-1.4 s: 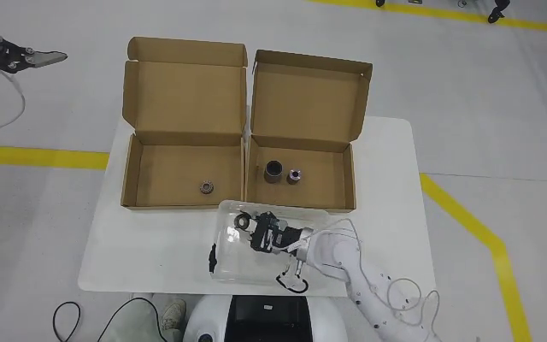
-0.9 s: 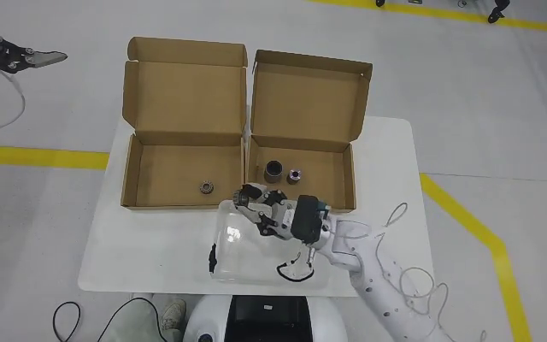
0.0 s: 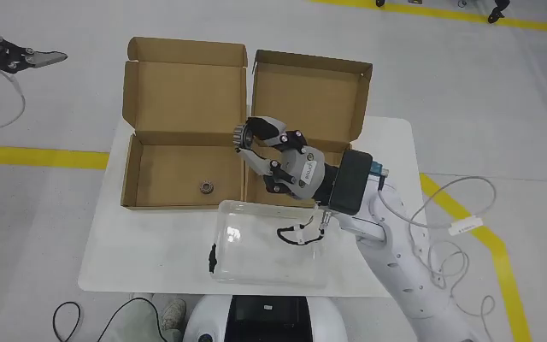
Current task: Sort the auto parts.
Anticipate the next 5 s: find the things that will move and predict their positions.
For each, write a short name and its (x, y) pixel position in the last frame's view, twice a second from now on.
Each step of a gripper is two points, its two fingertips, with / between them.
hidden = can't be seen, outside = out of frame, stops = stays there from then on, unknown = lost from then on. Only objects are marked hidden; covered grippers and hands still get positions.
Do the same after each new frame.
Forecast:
small metal gear: (242, 137) (234, 154) (225, 170) (219, 186) hidden (219, 185) (219, 185) hidden (219, 185) stops
right gripper: (237, 150)/(248, 120) (227, 165)/(236, 139) (218, 180)/(225, 158) (211, 194)/(216, 175) (213, 196)/(218, 178) (213, 192)/(218, 175) (200, 186)/(206, 155) (196, 190)/(208, 144) (228, 194)/(252, 147) (281, 194)/(319, 155) (329, 201)/(378, 172)

